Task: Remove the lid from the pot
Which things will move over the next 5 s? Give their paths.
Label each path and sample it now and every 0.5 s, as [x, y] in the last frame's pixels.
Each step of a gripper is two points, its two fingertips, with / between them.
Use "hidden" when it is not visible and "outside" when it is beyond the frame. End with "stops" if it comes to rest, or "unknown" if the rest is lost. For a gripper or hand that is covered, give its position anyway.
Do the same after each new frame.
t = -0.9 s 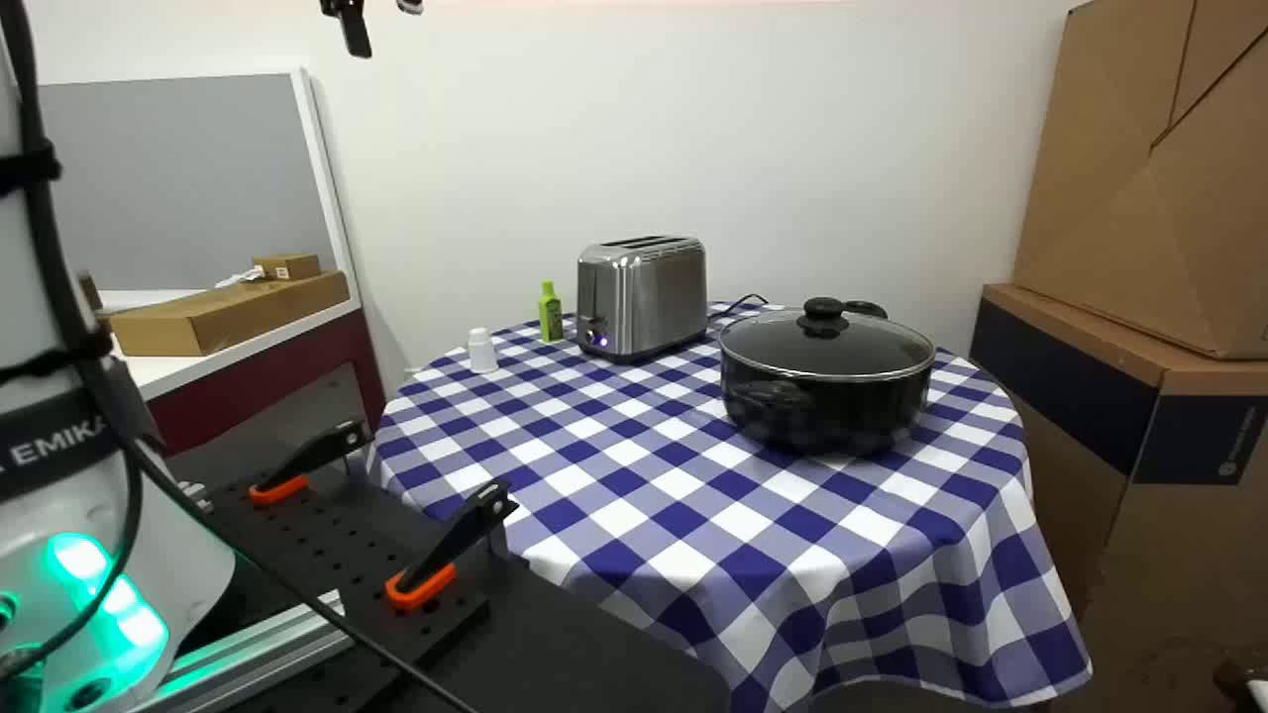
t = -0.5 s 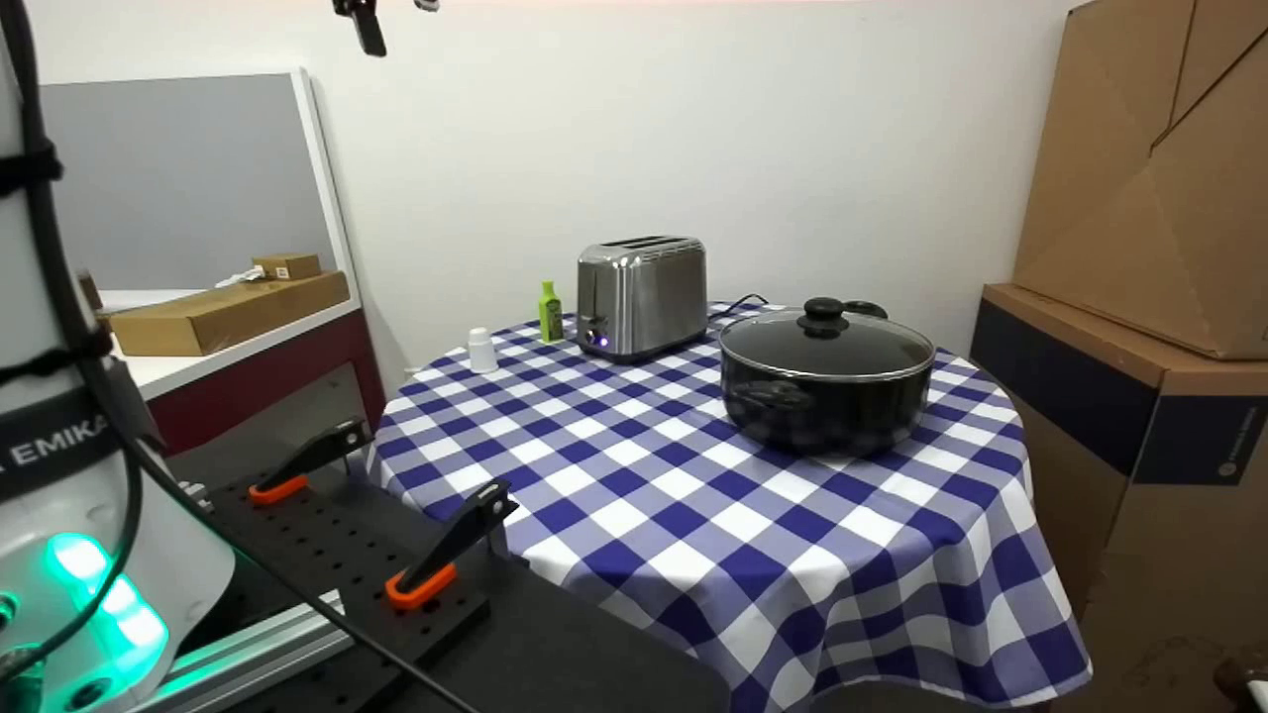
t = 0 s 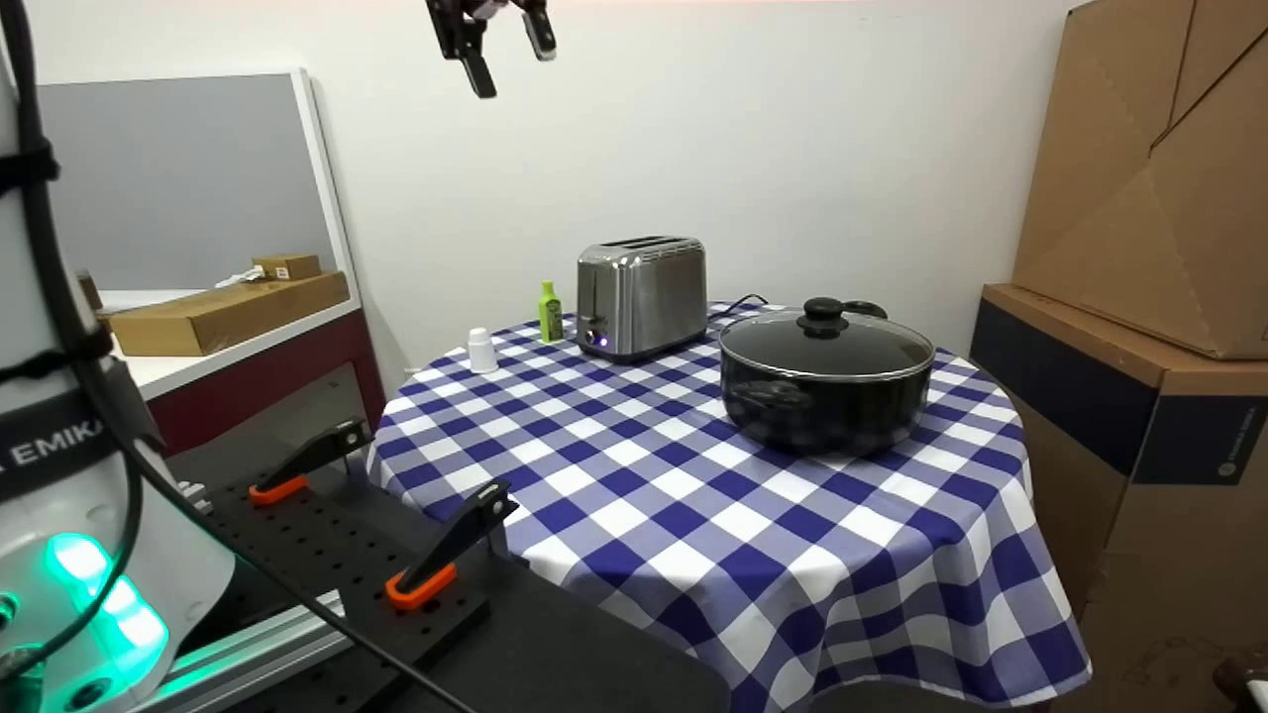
gripper: [550, 60]/[495, 96] [658, 162]/[600, 177] [732, 211]/[669, 215] [776, 229]/[714, 224] [813, 263]/[749, 254] [847, 308]/[779, 303] [849, 311]/[785, 307] [853, 300]/[793, 299] [857, 300]/[802, 302] [858, 303]/[806, 305] [849, 313]/[811, 314]

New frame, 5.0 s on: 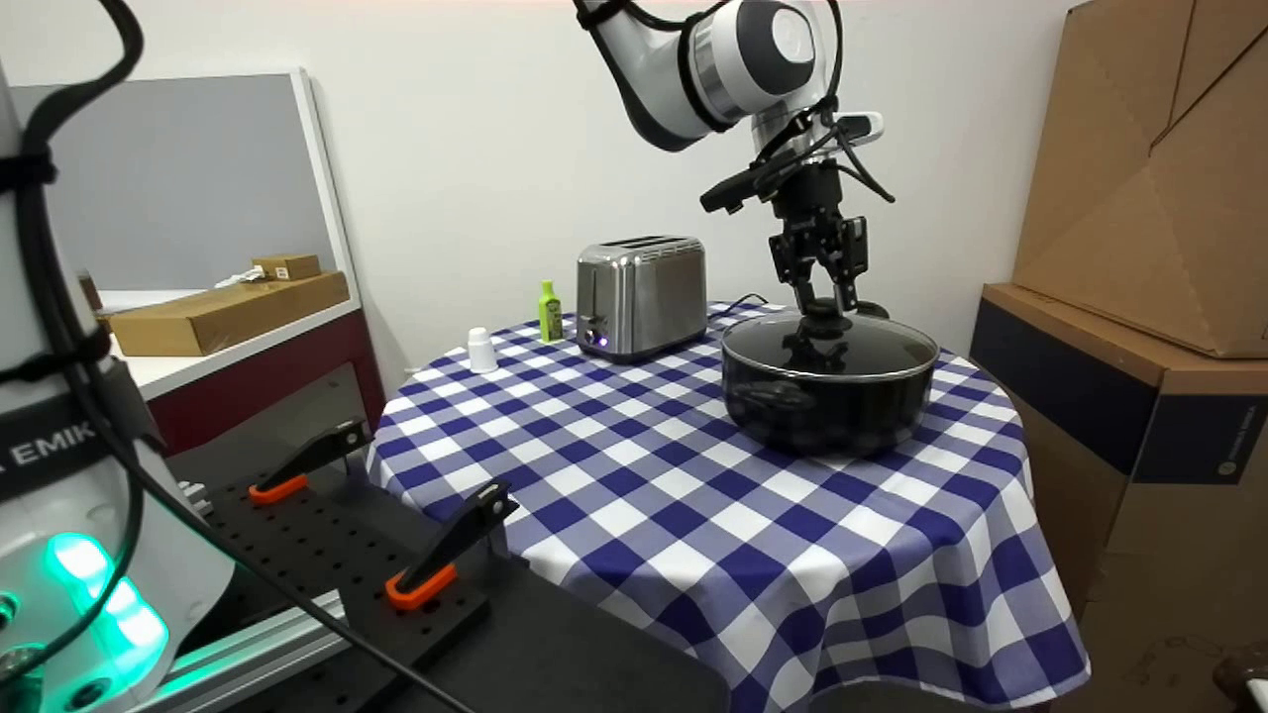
glass lid with black knob: [830, 343] [832, 343] [811, 336] [739, 309] [644, 314] [573, 353] [576, 381] [579, 410] [583, 424] [586, 431] [588, 436]
gripper: [849, 313]/[811, 314] [840, 314]/[813, 314] [836, 306]/[808, 308] [778, 265]/[749, 271] [657, 282]/[628, 287] [590, 324]/[561, 328] [592, 352]/[561, 360] [589, 371]/[559, 381] [610, 394]/[571, 404] [594, 372]/[540, 376] [567, 292]/[521, 288]

